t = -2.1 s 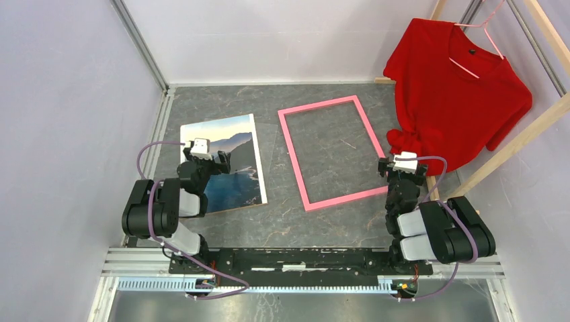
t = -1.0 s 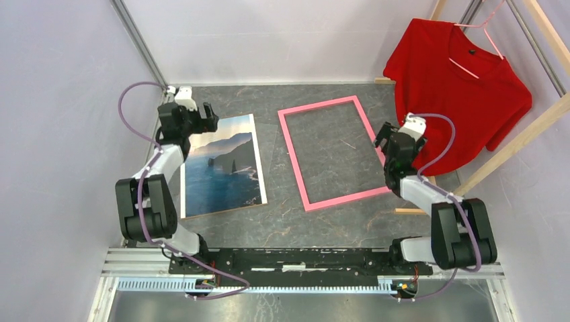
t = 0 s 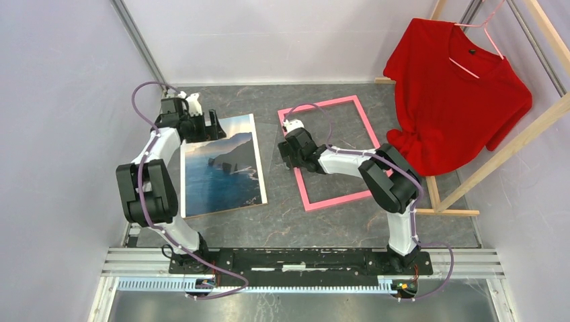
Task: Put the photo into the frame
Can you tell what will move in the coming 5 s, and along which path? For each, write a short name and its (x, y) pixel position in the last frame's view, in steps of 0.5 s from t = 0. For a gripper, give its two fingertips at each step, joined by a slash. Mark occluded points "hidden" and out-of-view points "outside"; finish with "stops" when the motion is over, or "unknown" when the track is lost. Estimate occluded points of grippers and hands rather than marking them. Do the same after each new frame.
pink wooden picture frame: (333, 151) (330, 149) (322, 146) (298, 140) (284, 135) (272, 135) (273, 135) (281, 133) (295, 130) (308, 130) (315, 137)
robot's left gripper: (206, 137)/(225, 135) (234, 146)/(253, 149) (238, 148)/(256, 152) (239, 140)/(255, 144) (239, 130)/(255, 134) (239, 118)/(255, 120) (243, 105)/(260, 106) (256, 99)/(273, 101) (268, 97)/(286, 99) (257, 124)/(276, 129) (250, 147)/(268, 159)
robot's right gripper: (288, 161)/(305, 155) (293, 160)/(295, 159) (282, 145)/(286, 145) (261, 124)/(264, 125) (259, 111)/(261, 113) (257, 106)/(258, 109) (265, 92)/(273, 103) (270, 96)/(283, 102) (290, 96)/(302, 97) (317, 100)/(324, 100) (341, 115)/(346, 116)

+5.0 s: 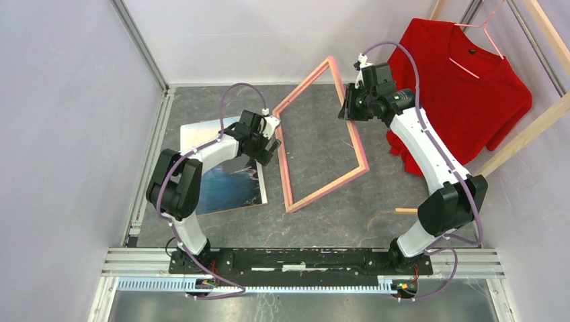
pink wooden picture frame: (315, 137) (321, 153) stops
robot's left gripper: (250, 147)/(268, 159) (254, 141)/(271, 155) (256, 145)/(272, 160) (255, 144)/(271, 159) (253, 145)/(269, 161) (246, 141)/(262, 156) (238, 133)/(256, 146) (154, 138)/(178, 142) (138, 151)/(162, 154) (139, 155)/(162, 159) (151, 153)/(173, 158)
robot's right gripper: (341, 116)/(347, 116) (362, 150)/(368, 151) (366, 158)/(371, 159) (362, 163)/(367, 164) (354, 156)/(368, 157) (356, 153)/(374, 154) (288, 128)/(307, 126) (249, 156)/(266, 154) (244, 168)/(260, 166) (245, 173)/(261, 172) (252, 145)/(270, 147)

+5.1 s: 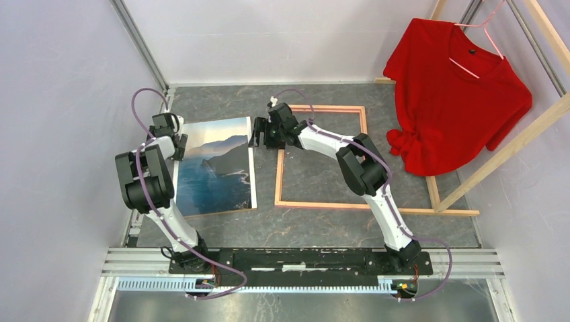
clear plastic sheet: (214, 166) (214, 166) (214, 166) (213, 166) (212, 165) (230, 163) (275, 158) (297, 158) (305, 160) stops
robot's left gripper: (151, 153)/(173, 157) (151, 152)/(173, 156) (151, 151)/(173, 155) (151, 151)/(172, 154) (151, 150)/(173, 154) (151, 151)/(172, 155) (168, 140)/(191, 148) (224, 140)/(240, 155) (233, 138)/(248, 154) stops
robot's right gripper: (251, 145)/(268, 147) (241, 142)/(256, 147) (242, 142)/(254, 148) (238, 136)/(251, 141) (233, 138)/(243, 142) (238, 145)/(238, 145) (297, 125)/(297, 125) (331, 147)/(336, 149) (331, 162)/(343, 169) (327, 177)/(338, 183) (326, 181)/(333, 186)

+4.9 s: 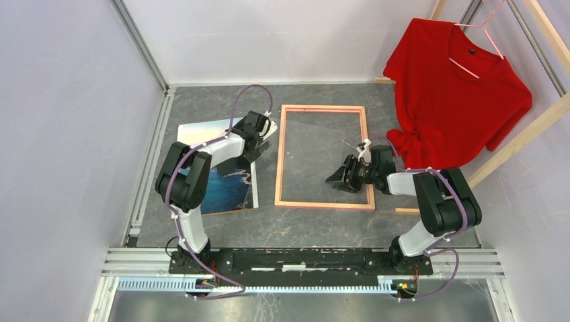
clear plastic sheet: (304, 161) (301, 161) (306, 153) (313, 151) (319, 152) (323, 153) (323, 154) (323, 154) (320, 155) (313, 156) (310, 152)
robot's left gripper: (233, 138)/(248, 154) (233, 138)/(248, 154) (234, 138)/(249, 154) (237, 131)/(252, 148) (238, 131)/(253, 148) (239, 133)/(254, 150) (241, 134)/(256, 151) (247, 135)/(261, 152) (249, 134)/(265, 149) (249, 133)/(265, 148) (246, 131)/(262, 145)
robot's right gripper: (326, 181)/(332, 186) (325, 176)/(328, 179) (339, 149)/(339, 149) (355, 151)/(355, 151) (360, 152)/(360, 152) (360, 152)/(360, 152) (359, 153)/(359, 153) (358, 153)/(358, 153) (358, 154)/(358, 154) (346, 162)/(346, 162) (344, 147)/(344, 147)

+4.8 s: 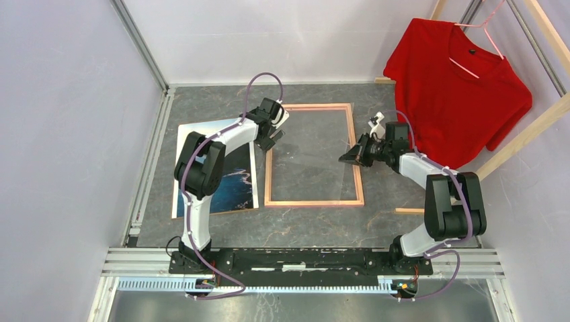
robot's right gripper: (340, 159)/(340, 159) (347, 147)/(347, 147) (347, 150)/(347, 150) (346, 148)/(346, 148) (347, 150)/(347, 150) (347, 148)/(347, 148) (344, 152)/(344, 152) (342, 154)/(344, 155) (334, 151)/(351, 154) (337, 149)/(358, 149) (339, 140)/(359, 141)

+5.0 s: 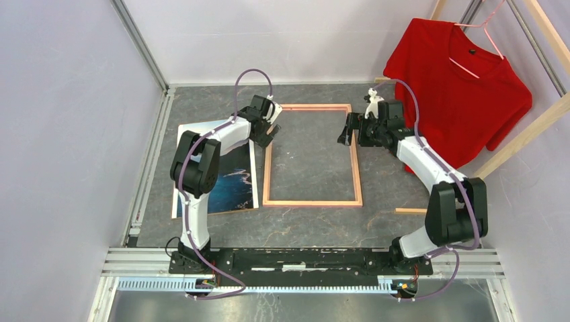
robot's left gripper: (246, 131)/(263, 143) (239, 124)/(258, 135) (159, 141)/(184, 144) (145, 167)/(169, 169) (144, 165)/(167, 167) (147, 164)/(170, 166) stops
robot's right gripper: (339, 140)/(359, 141) (303, 131)/(322, 130) (239, 156)/(256, 151) (243, 161)/(260, 158) (229, 167)/(246, 166) (234, 166)/(247, 167) (235, 167)/(247, 168) (231, 171)/(243, 169) (238, 175)/(249, 177) (234, 169)/(243, 172) (234, 172)/(246, 173)

